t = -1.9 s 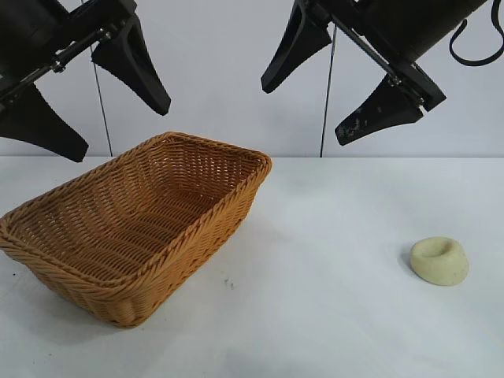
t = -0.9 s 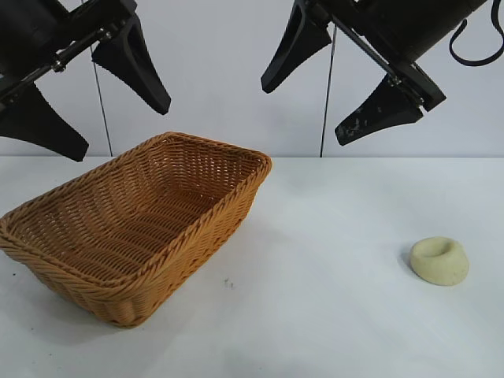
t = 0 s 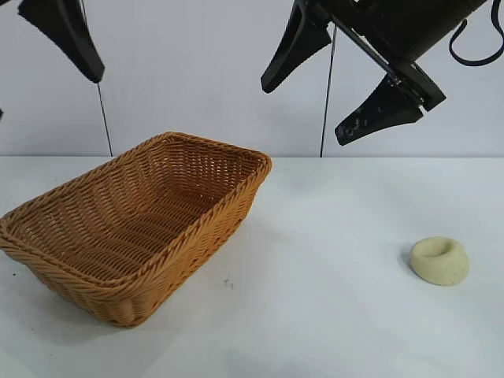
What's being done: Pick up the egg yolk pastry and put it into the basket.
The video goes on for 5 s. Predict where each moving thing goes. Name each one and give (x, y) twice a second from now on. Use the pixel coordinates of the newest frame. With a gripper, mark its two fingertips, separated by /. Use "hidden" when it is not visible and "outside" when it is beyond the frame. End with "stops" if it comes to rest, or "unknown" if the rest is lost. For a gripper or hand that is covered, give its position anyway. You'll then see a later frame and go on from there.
brown wicker basket: (135, 226) (135, 226) (135, 226) (135, 226) (135, 226) (150, 225) (174, 187) (212, 198) (214, 214) (218, 227) (219, 232)
robot's left gripper: (16, 116)/(83, 86) outside/(36, 153) outside/(50, 201) (28, 300)/(89, 257) (39, 324)/(93, 283) (63, 303)/(71, 296) (76, 236)/(83, 231) (103, 222)/(111, 218) (106, 229)/(113, 227) (115, 244)/(122, 242) (100, 255)/(140, 244)

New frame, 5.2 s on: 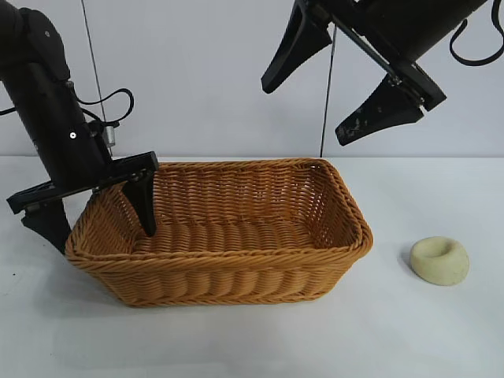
robot's left gripper: (93, 259)/(143, 244) (74, 162)/(125, 154) (32, 108)/(84, 111) outside/(7, 106) outside outside stops
robot's right gripper: (285, 111)/(333, 142) (285, 111)/(333, 142) (285, 112)/(333, 142) (285, 111)/(333, 142) (285, 111)/(333, 142) (285, 111)/(333, 142) (285, 111)/(333, 142) (286, 112)/(334, 142) (382, 108)/(439, 112) (454, 131)/outside (442, 225)/(499, 228)

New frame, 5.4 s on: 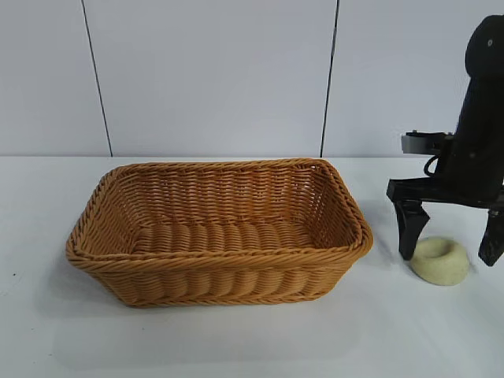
pale yellow egg yolk pastry: (439, 261) (444, 261) (458, 214) (454, 137) (376, 138) (273, 173) (232, 215) (232, 236) stops
robot's right gripper: (428, 264)/(482, 267) (436, 279)/(467, 281) (448, 241)/(473, 242) (456, 148)/(481, 149) (369, 136)/(391, 136) (252, 176)/(274, 174) (226, 233)/(246, 230) (210, 229)/(256, 222) (232, 135)/(279, 128) (347, 115)/(393, 112) (444, 112)/(494, 113)

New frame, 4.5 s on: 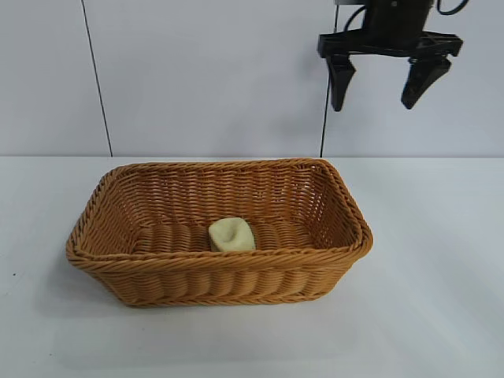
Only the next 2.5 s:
robot's right gripper: (352, 115)/(398, 112) (445, 112)/(495, 113) (473, 134)/outside outside outside outside

